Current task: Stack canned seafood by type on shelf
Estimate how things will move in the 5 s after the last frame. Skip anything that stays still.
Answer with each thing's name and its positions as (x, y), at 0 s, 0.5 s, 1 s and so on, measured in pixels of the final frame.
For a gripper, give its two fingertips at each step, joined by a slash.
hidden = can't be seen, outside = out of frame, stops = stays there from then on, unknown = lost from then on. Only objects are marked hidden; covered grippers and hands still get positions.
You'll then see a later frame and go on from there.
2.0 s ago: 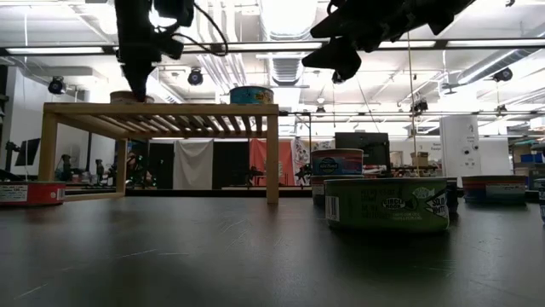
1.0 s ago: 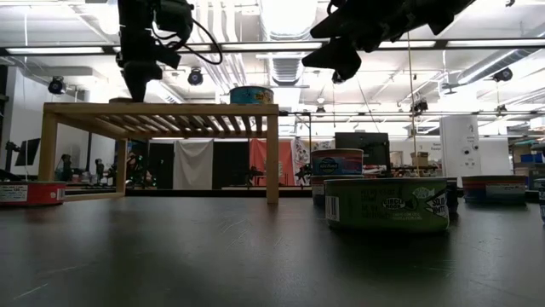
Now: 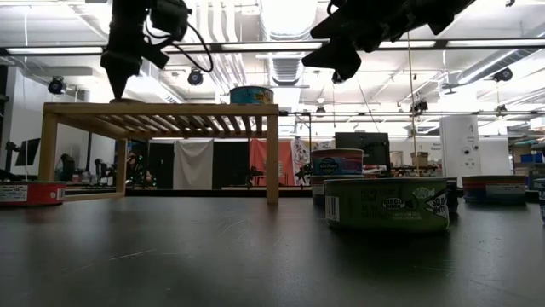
red seafood can: (26, 194) (26, 194) (26, 194) (26, 194) (26, 194) (26, 194) (26, 194) (41, 195) (65, 196) (84, 198) (101, 200)
left gripper: (118, 100)/(117, 99) (124, 102)/(122, 101) (136, 78)/(136, 76) (119, 57)/(122, 55) (45, 90)/(49, 88) (31, 143)/(36, 141) (32, 172)/(36, 170) (46, 184)/(51, 182) (70, 184)/(75, 182) (84, 174)/(91, 172) (93, 156)/(102, 154)
right gripper: (310, 32)/(301, 61) (310, 32)/(301, 61) (312, 35)/(303, 64) (322, 37)/(311, 66) (334, 33)/(319, 63) (337, 32)/(322, 60) (334, 27)/(319, 56) (333, 25)/(318, 54) (334, 26)/(319, 56) (329, 27)/(324, 52) (320, 27)/(331, 46)

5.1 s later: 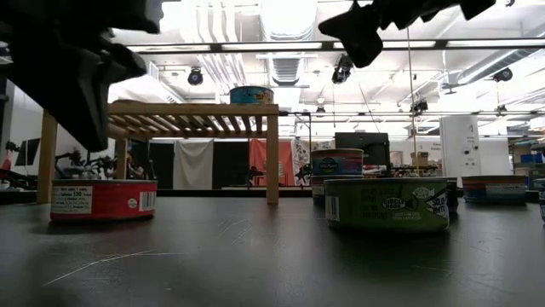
left gripper: (95, 153)/(105, 150) (99, 117)/(105, 114) (76, 159)/(85, 156) (72, 182)/(81, 180) (76, 182)/(85, 180) (82, 182)/(90, 180) (84, 182)/(92, 180) (82, 181)/(90, 179) (77, 179)/(85, 176) (73, 177)/(82, 174) (72, 177)/(80, 173)
right gripper: (318, 27)/(332, 44) (287, 27)/(301, 50) (229, 45)/(227, 71) (182, 83)/(181, 93) (162, 115)/(166, 122) (158, 128)/(165, 138) (166, 140)/(173, 150) (165, 138)/(175, 153) (159, 135)/(181, 157) (151, 138)/(185, 167) (137, 151)/(187, 185)

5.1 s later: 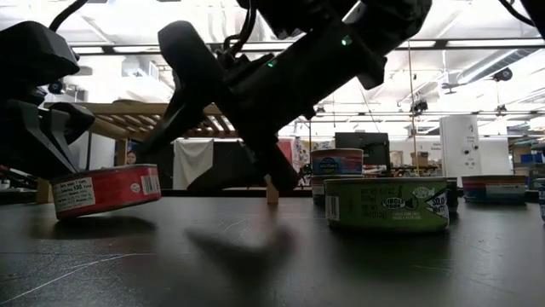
red seafood can: (106, 192) (106, 192) (106, 191) (106, 191) (100, 188) (98, 184) (95, 180) (93, 175) (106, 174) (168, 157) (232, 99)
left gripper: (72, 177)/(80, 173) (71, 176)/(79, 173) (70, 176)/(79, 173) (70, 176)/(78, 172) (63, 173)/(71, 170) (56, 170)/(64, 167) (57, 171)/(66, 165) (64, 169)/(71, 162) (80, 142)/(87, 135) (115, 78)/(119, 71) (148, 56)/(151, 49)
right gripper: (135, 153)/(187, 188) (133, 153)/(186, 188) (132, 153)/(184, 188) (131, 153)/(183, 188) (131, 147)/(183, 189) (85, 152)/(144, 200) (87, 156)/(132, 192) (98, 158)/(128, 182) (110, 157)/(138, 177) (169, 143)/(191, 152) (233, 87)/(243, 96)

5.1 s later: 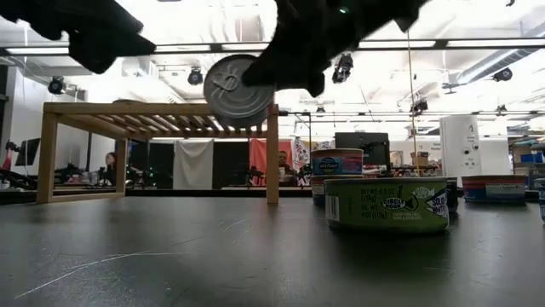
red seafood can: (240, 91) (244, 65) (245, 41) (234, 33) (224, 37) (222, 36) hidden hidden hidden (226, 1) (229, 3)
left gripper: (152, 53)/(156, 46) (172, 47)/(175, 57) (196, 37)/(197, 60) (218, 25)/(214, 49) (218, 24)/(212, 46) (216, 26)/(211, 45) outside outside outside outside outside
right gripper: (242, 79)/(250, 89) (248, 54)/(255, 69) (251, 31)/(256, 51) (242, 21)/(248, 44) (233, 21)/(237, 42) (233, 17)/(232, 35) outside outside outside (210, 0)/(215, 0) (218, 1)/(225, 0)

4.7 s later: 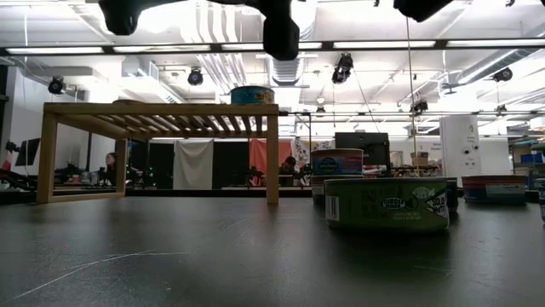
red seafood can: (226, 1) (232, 5) (223, 3) (211, 21) (193, 41) (193, 61) (202, 73) (211, 80) (201, 81) (191, 82) (183, 84)
left gripper: outside outside (138, 12)/(139, 9) (133, 11)/(134, 8) (127, 10)/(129, 7) (124, 10)/(126, 7) stops
right gripper: (210, 0)/(216, 0) (224, 3)/(233, 0) (223, 1)/(228, 1) (214, 15)/(218, 18) (196, 34)/(201, 35) (193, 61)/(197, 55) (200, 76)/(204, 67) (210, 82)/(214, 74) (199, 83)/(204, 75) (189, 84)/(194, 76) (180, 86)/(186, 78)

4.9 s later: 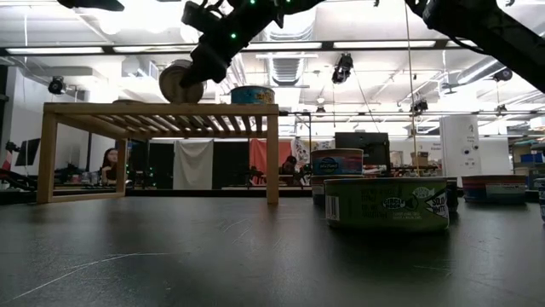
red seafood can: (183, 83) (184, 88) (183, 90) (184, 96) stops
left gripper: (123, 10)/(124, 7) (123, 10)/(124, 7) (123, 10)/(124, 7) (123, 10)/(124, 7) (125, 10)/(127, 7) (129, 9)/(131, 6) (145, 9)/(147, 7) (163, 43)/(167, 40) (130, 97)/(132, 95) (118, 107)/(116, 104) (123, 106)/(120, 104)
right gripper: (181, 84)/(186, 77) (180, 90)/(186, 81) (175, 93)/(184, 82) (173, 93)/(181, 88) (198, 53)/(202, 47) (224, 19)/(223, 13) (248, 14)/(246, 9) (262, 14)/(262, 10) (263, 17)/(262, 13) (264, 20)/(263, 15) (266, 24)/(265, 20)

